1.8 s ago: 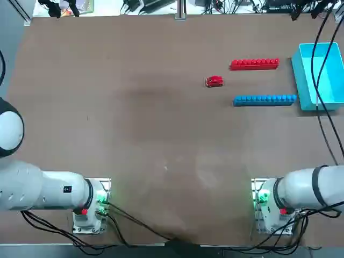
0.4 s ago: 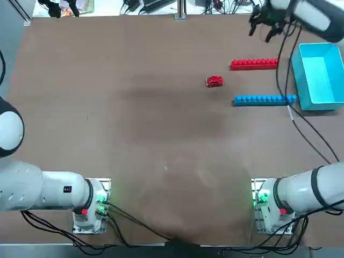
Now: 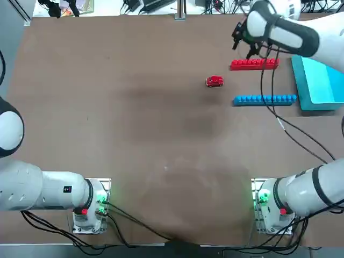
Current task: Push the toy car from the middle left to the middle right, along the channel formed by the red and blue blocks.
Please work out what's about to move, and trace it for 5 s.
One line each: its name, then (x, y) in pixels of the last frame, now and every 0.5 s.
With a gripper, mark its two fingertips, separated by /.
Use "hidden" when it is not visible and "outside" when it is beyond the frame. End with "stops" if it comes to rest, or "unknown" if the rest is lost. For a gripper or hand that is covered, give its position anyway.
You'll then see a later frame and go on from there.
right gripper: (234, 49)/(248, 59) (222, 58)/(232, 71) (218, 64)/(224, 79) (217, 68)/(222, 82) (217, 71)/(221, 84) (217, 74)/(220, 85) (217, 76)/(220, 85) (217, 76)/(219, 85) (216, 77)/(219, 85) (216, 77)/(218, 85) (214, 77)/(216, 86)

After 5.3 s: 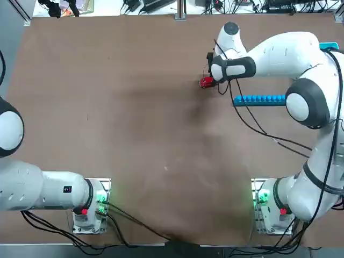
red toy car: (208, 82) (205, 82) (203, 82) (202, 82) (202, 82) (201, 82) (200, 82) (199, 82) (198, 83) (202, 82) (225, 81)
right gripper: (211, 77)/(213, 86) (208, 77)/(211, 86) (207, 77)/(209, 86) (206, 77)/(208, 86) (205, 77)/(207, 86) (204, 77)/(207, 86) (203, 77)/(205, 86) (202, 77)/(204, 87) (200, 76)/(203, 90) (198, 75)/(202, 91) (198, 71)/(202, 87)

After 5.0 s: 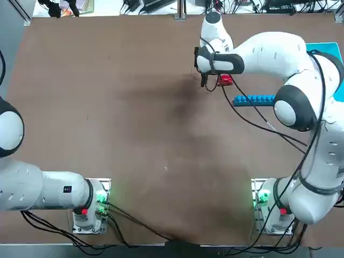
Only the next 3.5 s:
red toy car: (225, 81) (257, 77) (283, 74) stops
right gripper: (198, 71)/(202, 87) (201, 65)/(205, 80) (205, 57)/(208, 73) (213, 44)/(220, 60) (232, 31)/(245, 43) (243, 25)/(260, 33) outside outside

